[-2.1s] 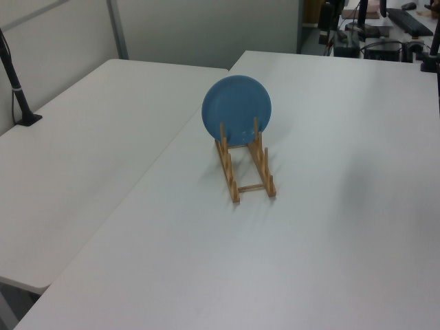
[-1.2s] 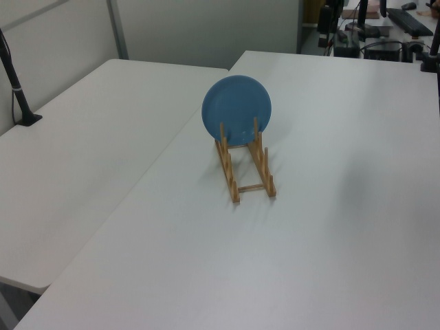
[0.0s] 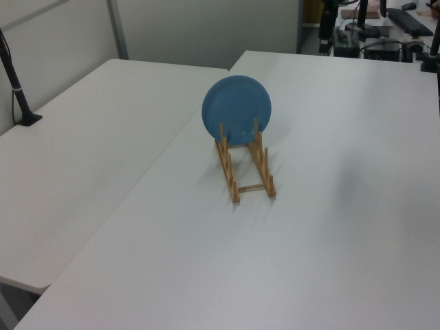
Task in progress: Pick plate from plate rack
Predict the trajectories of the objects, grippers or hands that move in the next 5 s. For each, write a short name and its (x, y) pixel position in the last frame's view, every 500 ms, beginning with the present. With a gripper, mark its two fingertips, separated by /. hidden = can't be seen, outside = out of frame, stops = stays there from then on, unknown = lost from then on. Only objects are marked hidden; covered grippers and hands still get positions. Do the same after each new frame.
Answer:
gripper: (328, 38)/(323, 52) (307, 41)/(298, 54) (276, 48)/(263, 61) (261, 66)/(246, 79) (254, 75)/(242, 85) (251, 73)/(241, 81) (247, 73)/(241, 78) (246, 72)/(241, 75) (247, 68)/(241, 73) (248, 69)/(239, 81) (244, 82)/(241, 87)

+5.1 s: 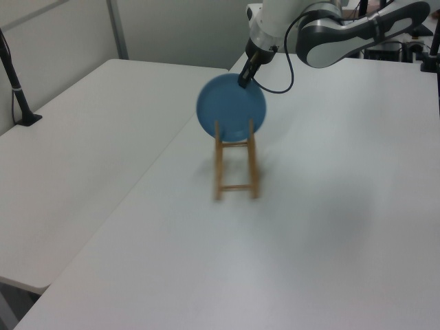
blue plate: (231, 107) (227, 100) (239, 85) (275, 69) (317, 71) (333, 89) (334, 113) (337, 124) (338, 130) stops
wooden plate rack: (234, 148) (222, 147) stops
gripper: (244, 83)/(242, 86) (244, 82)/(242, 84) (250, 62)/(249, 64) (290, 43)/(288, 45) (324, 44)/(324, 46) (338, 68)/(339, 69) (335, 94)/(336, 95) (340, 103)/(340, 104) (342, 101)/(340, 108) (336, 75)/(329, 83) (348, 32)/(334, 38)

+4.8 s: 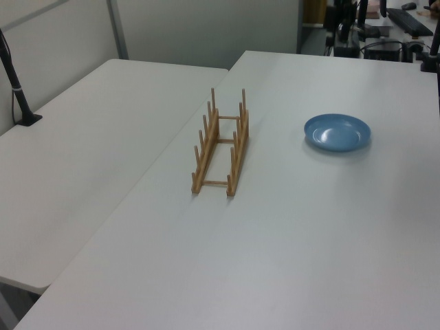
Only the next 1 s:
gripper: (342, 43)/(329, 49) (356, 17)/(338, 22) (336, 18)/(319, 26)

